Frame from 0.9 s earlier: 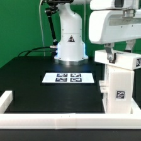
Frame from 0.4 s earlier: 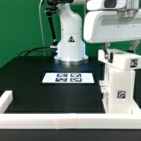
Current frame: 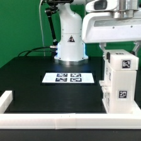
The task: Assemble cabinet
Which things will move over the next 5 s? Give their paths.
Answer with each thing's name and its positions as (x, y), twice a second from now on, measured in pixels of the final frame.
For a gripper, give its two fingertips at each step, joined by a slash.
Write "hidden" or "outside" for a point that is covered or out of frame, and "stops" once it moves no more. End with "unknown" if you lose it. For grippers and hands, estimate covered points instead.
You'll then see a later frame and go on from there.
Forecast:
gripper: (109, 59)/(130, 58) (111, 58)/(131, 58) (114, 58)/(131, 59) (114, 57)/(124, 59) (117, 57)/(123, 60) (117, 45)/(126, 46) (114, 46)/(131, 47) (113, 46)/outside (111, 48)/outside (114, 51)/(136, 46) (119, 53)/(127, 47)

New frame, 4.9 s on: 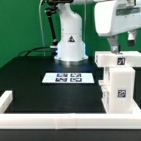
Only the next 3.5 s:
white cabinet top: (120, 59) (120, 59) (120, 59) (119, 59) (120, 59) (122, 59) (121, 59) (116, 59)
white cabinet body with doors: (118, 89) (118, 89) (118, 89) (118, 89) (119, 89) (119, 88) (119, 89) (115, 89)
gripper: (117, 52)/(130, 47) (125, 55)/(121, 51) (123, 63)/(117, 57) (119, 62)/(119, 58) (116, 62)/(127, 58) (112, 61)/(130, 59) (109, 61)/(130, 60) (105, 61)/(126, 61)

